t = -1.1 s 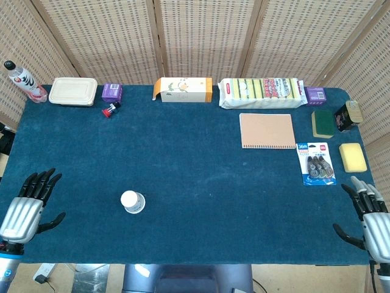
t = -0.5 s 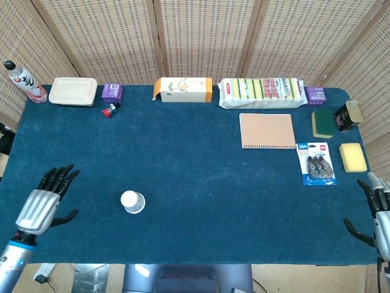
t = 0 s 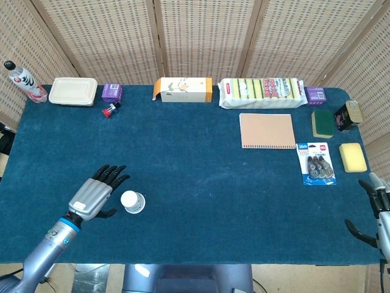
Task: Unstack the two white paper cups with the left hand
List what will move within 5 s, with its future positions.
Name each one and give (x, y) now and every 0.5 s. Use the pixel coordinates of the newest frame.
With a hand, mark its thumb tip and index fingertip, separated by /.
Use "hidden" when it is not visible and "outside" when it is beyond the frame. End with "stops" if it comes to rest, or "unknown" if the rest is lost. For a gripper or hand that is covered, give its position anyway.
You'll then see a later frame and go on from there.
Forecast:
white paper cup: (132, 201) (133, 201) (132, 202) (131, 201) (129, 199) (127, 198) (116, 195) (107, 195) (114, 199) stops
left robot hand: (116, 210)/(129, 176) (124, 211)/(136, 182) (127, 211)/(135, 186) (125, 210)/(132, 187) (124, 209)/(131, 185) (121, 207)/(128, 184) (109, 204)/(115, 182) (101, 203)/(106, 182) (113, 207)/(118, 186) (117, 208)/(122, 186) (112, 208)/(118, 182)

